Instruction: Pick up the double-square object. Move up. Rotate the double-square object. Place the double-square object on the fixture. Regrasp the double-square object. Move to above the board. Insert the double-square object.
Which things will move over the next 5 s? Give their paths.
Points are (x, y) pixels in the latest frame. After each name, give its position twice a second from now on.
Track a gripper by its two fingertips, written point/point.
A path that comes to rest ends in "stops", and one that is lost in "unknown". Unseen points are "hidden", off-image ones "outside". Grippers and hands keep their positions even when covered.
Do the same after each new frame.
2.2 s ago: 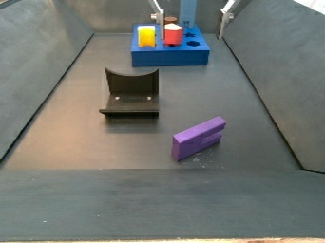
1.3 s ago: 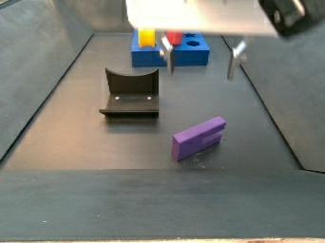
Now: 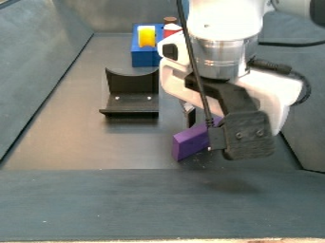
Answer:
purple double-square block: (198, 138) (202, 141) (204, 138) (203, 135) (207, 117) (213, 99) (209, 99) (207, 96) (207, 93) (209, 91) (211, 89)
gripper: (193, 127)/(230, 146) (201, 130)/(218, 139) (203, 128)/(219, 137) (202, 125)/(218, 133) (208, 105)/(225, 113) (212, 92)/(227, 99) (213, 91)/(225, 100) (216, 91)/(223, 101) (219, 91)/(220, 101) (222, 91)/(216, 101) (225, 92)/(213, 100)

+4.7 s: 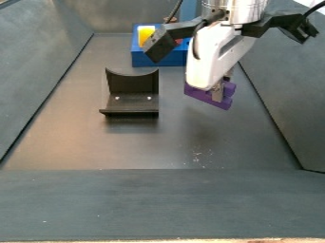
purple double-square block: (209, 90) (212, 88) (216, 88) (218, 90) (216, 100) stops
gripper: (223, 91)/(215, 100) (226, 93)/(213, 99) (227, 94)/(211, 97) (228, 95)/(210, 97) (225, 109)/(208, 111) (224, 110)/(207, 112) (224, 110)/(207, 112) (231, 110)/(200, 113) (237, 98)/(198, 101) (245, 77)/(202, 80) (244, 71)/(206, 80)

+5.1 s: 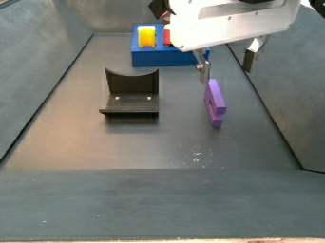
gripper: (243, 70)/(207, 81) (238, 68)/(212, 85) (231, 66)/(220, 87) (224, 66)/(228, 88) (217, 66)/(236, 87) (211, 68)/(243, 85) (207, 70)/(247, 82) (204, 73)/(249, 79) (204, 76)/(248, 75) (203, 85)/(245, 83) (200, 102)/(239, 101)

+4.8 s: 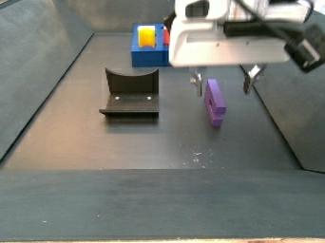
purple double-square block: (215, 102) (215, 102) (215, 102) (215, 102) (215, 102) (215, 102) (215, 102) (215, 102) (215, 102) (216, 102) (219, 89)
gripper: (201, 97)/(241, 95) (198, 112)/(236, 110) (197, 117)/(234, 115) (197, 117)/(234, 115) (197, 117)/(234, 115) (197, 117)/(234, 115) (197, 117)/(234, 115) (197, 117)/(234, 115) (197, 117)/(234, 115) (207, 116)/(223, 115) (210, 102)/(227, 102)

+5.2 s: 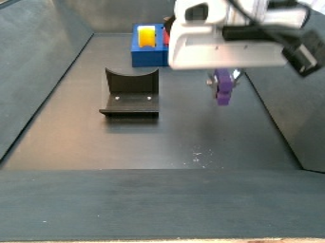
purple double-square block: (221, 82) (226, 63) (233, 35) (223, 11) (203, 5) (186, 10) (169, 15) (156, 19) (143, 22) (129, 26) (130, 57)
gripper: (211, 95)/(230, 94) (215, 78)/(234, 77) (221, 50)/(243, 49) (206, 21)/(229, 22) (187, 14)/(210, 17) (170, 25)/(192, 26) (154, 29)/(175, 29) (137, 31)/(158, 31) (125, 31)/(146, 31) (121, 43)/(141, 43) (123, 74)/(141, 73)

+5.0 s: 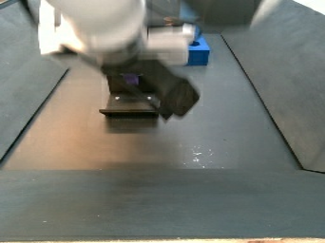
purple double-square block: (130, 57) (129, 83) stops
gripper: (123, 74)/(141, 73) (116, 95)/(146, 95) (108, 81)/(147, 80) (103, 56)/(145, 55) (103, 25)/(147, 22) (107, 8)/(149, 4) (107, 11)/(149, 5) (107, 11)/(150, 6) (107, 9)/(152, 6) stops

